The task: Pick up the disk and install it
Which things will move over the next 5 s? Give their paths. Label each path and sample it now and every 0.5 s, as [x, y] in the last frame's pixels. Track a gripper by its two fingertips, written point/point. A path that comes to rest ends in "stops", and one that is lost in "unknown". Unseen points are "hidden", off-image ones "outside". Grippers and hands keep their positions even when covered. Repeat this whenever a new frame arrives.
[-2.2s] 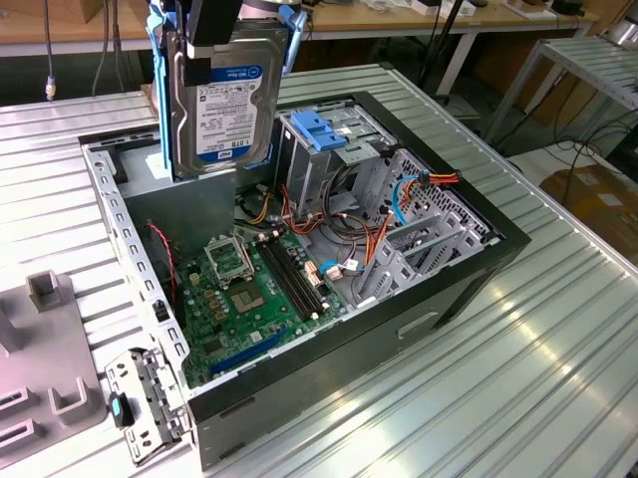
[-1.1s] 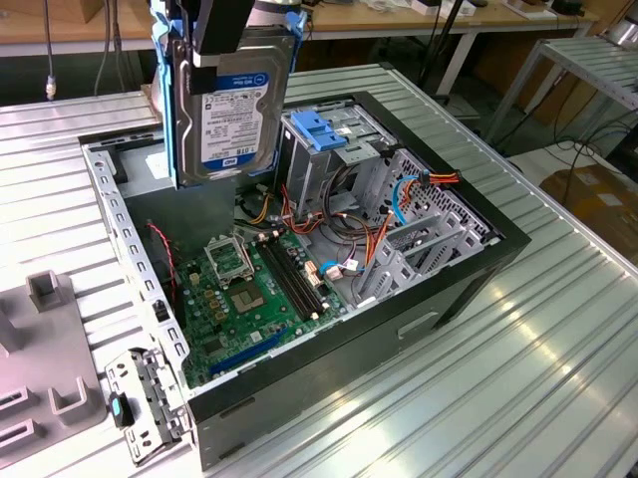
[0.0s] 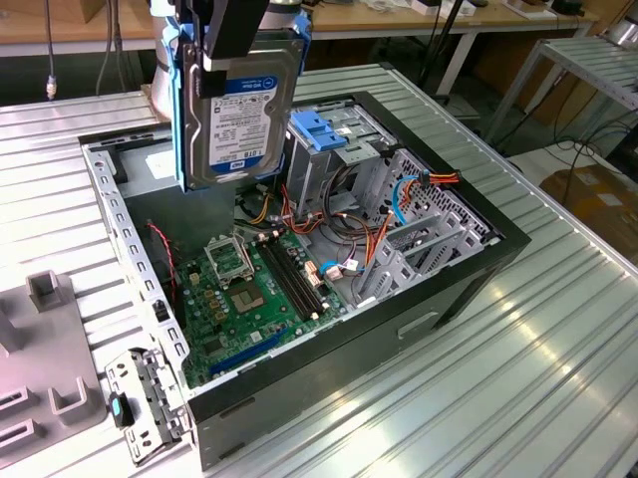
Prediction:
hard disk in blue caddy: [236, 110] [238, 110] [239, 110] [242, 110] [246, 110] [251, 110] [264, 109] [283, 107] [287, 110] [291, 114] [295, 117]
gripper: [201, 77]/[214, 96] [204, 77]/[217, 95] [204, 77]/[217, 95] [204, 77]/[217, 95] [211, 77]/[224, 95] [215, 78]/[228, 96] [234, 77]/[247, 94] [251, 75]/[265, 92] [257, 77]/[271, 93] stops

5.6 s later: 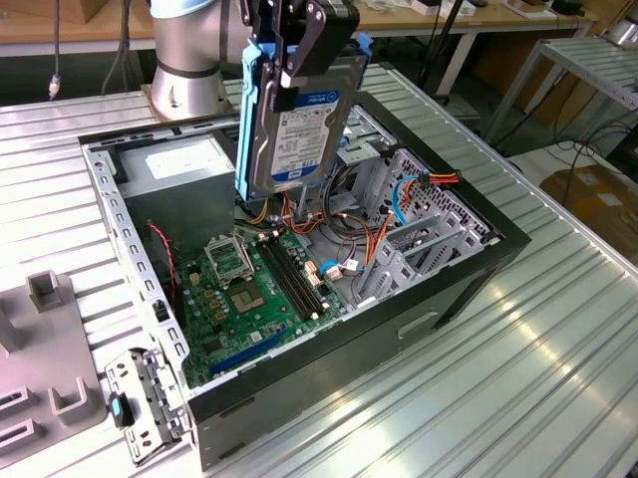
hard disk in blue caddy: [299, 122] [307, 131] [317, 141] [334, 147] [355, 148] [355, 148] [358, 152] [369, 158] [391, 166] [406, 168] [419, 169]
gripper: [269, 90]/[284, 107] [278, 101]/[293, 119] [288, 112]/[304, 131] [300, 118]/[316, 137] [315, 119]/[331, 138] [334, 119]/[351, 137] [334, 119]/[351, 137] [343, 128]/[361, 147] [372, 138]/[390, 157] [387, 139]/[405, 158] [404, 140]/[423, 158]

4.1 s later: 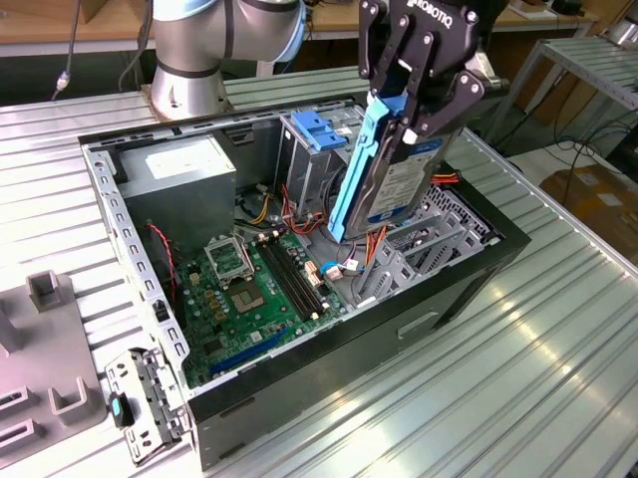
hard disk in blue caddy: [396, 167] [409, 168] [422, 170] [431, 171] [435, 174] [439, 176] [443, 178] [445, 181] [445, 184] [443, 187] [442, 191]
gripper: [376, 138]/[395, 157] [391, 139]/[409, 158] [406, 141]/[425, 159] [420, 144]/[438, 162] [427, 145]/[446, 162] [435, 149]/[454, 166] [436, 153]/[454, 170] [438, 156]/[456, 173] [437, 159]/[455, 176] [436, 161]/[454, 178] [434, 164]/[452, 181]

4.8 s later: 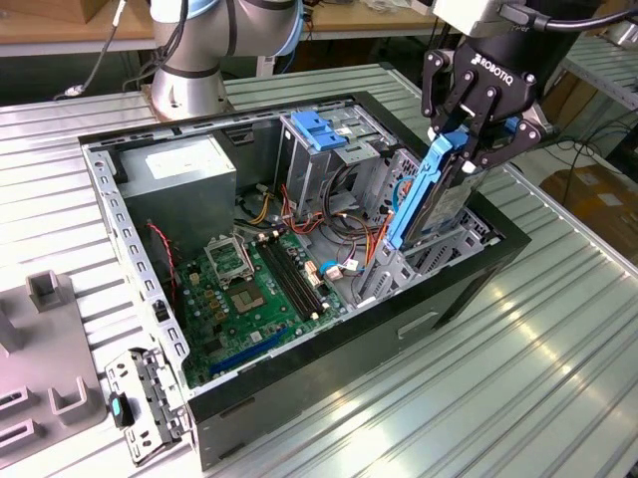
hard disk in blue caddy: [443, 189] [440, 193] [438, 197] [436, 201] [433, 205] [430, 209] [428, 213] [426, 218] [423, 223] [421, 227] [418, 232]
gripper: [435, 163]/[453, 180] [433, 167]/[451, 184] [431, 171]/[449, 188] [429, 175]/[446, 192] [427, 179]/[444, 195] [425, 184]/[441, 201] [423, 188]/[439, 205] [420, 193]/[436, 209] [418, 197]/[434, 214] [415, 203]/[431, 219] [412, 209]/[427, 226]

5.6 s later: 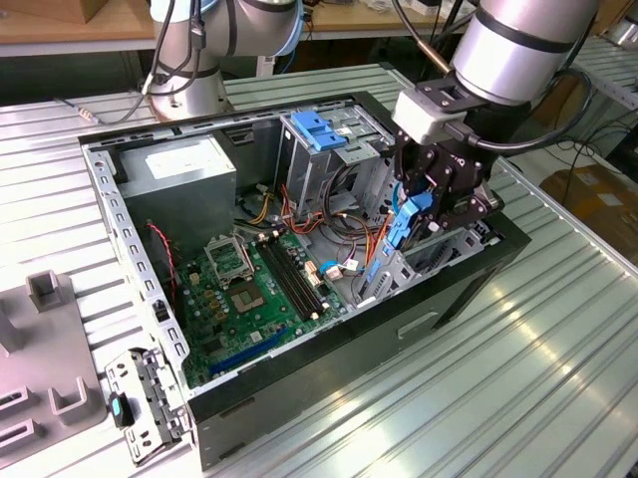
hard disk in blue caddy: [414, 239] [411, 244] [409, 249] [407, 255] [405, 260] stops

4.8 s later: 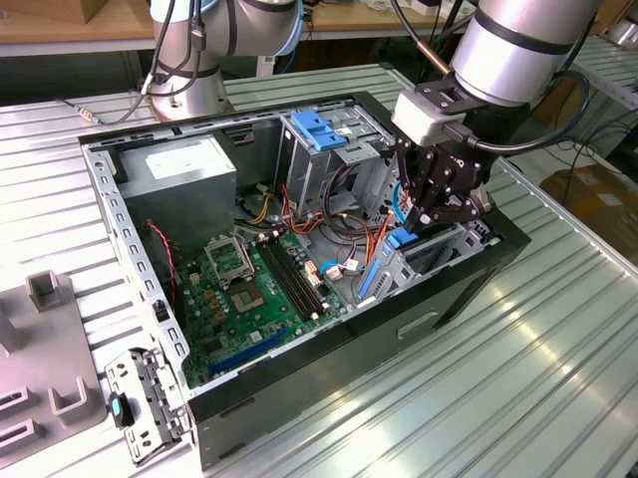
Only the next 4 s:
gripper: [415, 225]/[415, 226] [415, 225]/[415, 226] [416, 225]/[416, 226] [417, 225]/[417, 225] [424, 222]/[424, 223] [429, 220]/[429, 220] [430, 219]/[430, 219] [432, 215]/[432, 215] [435, 213]/[435, 214]

